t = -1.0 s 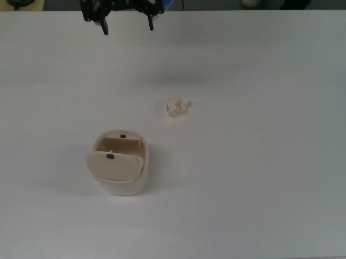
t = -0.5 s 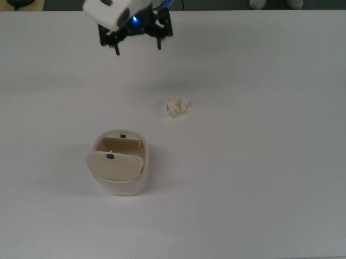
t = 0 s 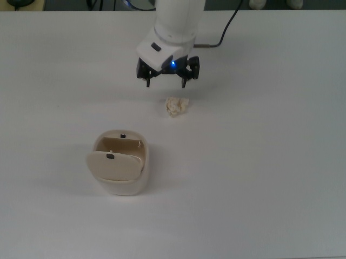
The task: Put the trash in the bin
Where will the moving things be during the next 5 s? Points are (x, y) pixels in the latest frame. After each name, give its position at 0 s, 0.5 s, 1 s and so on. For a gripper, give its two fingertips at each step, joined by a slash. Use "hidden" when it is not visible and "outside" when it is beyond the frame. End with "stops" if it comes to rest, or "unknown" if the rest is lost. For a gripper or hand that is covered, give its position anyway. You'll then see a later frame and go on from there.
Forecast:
crumpled white paper ball: (176, 106) (176, 106) (180, 106) (170, 103) (146, 101) (125, 116) (109, 136) hidden hidden hidden hidden
gripper: (149, 85)/(181, 86) (159, 105)/(188, 106) (169, 110)/(188, 111) (162, 105)/(174, 106) (145, 104)/(154, 106) (117, 121)/(126, 124) (100, 134)/(117, 139) (89, 130)/(124, 142) (92, 85)/(132, 93) (92, 44)/(133, 48) (90, 38)/(131, 43)

